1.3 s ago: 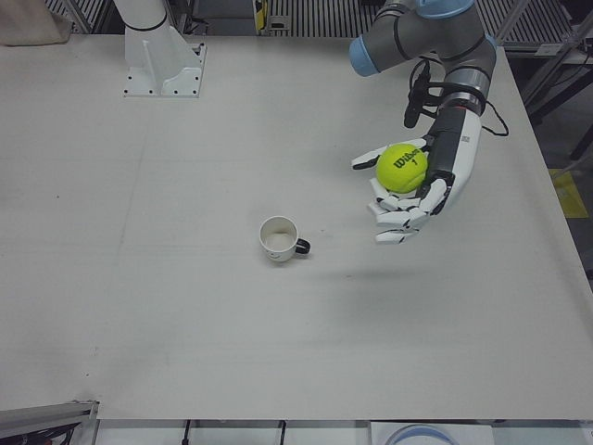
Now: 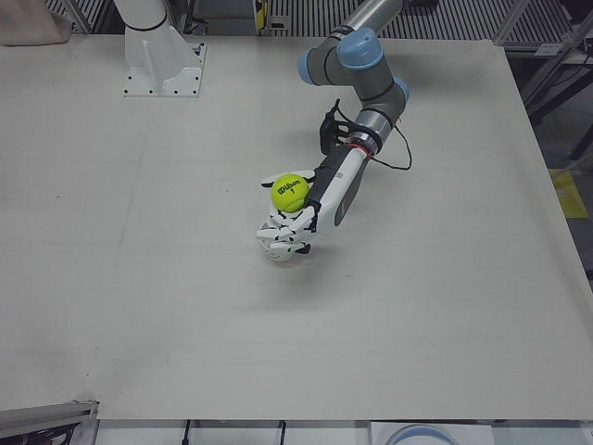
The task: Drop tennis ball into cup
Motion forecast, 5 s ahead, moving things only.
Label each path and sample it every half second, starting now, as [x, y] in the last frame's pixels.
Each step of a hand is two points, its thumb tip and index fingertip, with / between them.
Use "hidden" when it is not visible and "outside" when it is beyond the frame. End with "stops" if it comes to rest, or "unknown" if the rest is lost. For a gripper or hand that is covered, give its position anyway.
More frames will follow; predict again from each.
yellow tennis ball: [290, 193] [281, 201] [272, 209] [270, 212] [268, 215] [272, 214] [277, 219] [283, 226] [286, 230] stops
white five-fingered robot hand: [261, 183]/[258, 235] [255, 190]/[249, 241] [250, 198]/[241, 248] [249, 200]/[239, 251] [248, 200]/[239, 255] [248, 196]/[246, 263] [248, 193]/[248, 265] [248, 191]/[249, 266] [266, 183]/[278, 266] [315, 163]/[350, 265] [348, 158]/[399, 269]

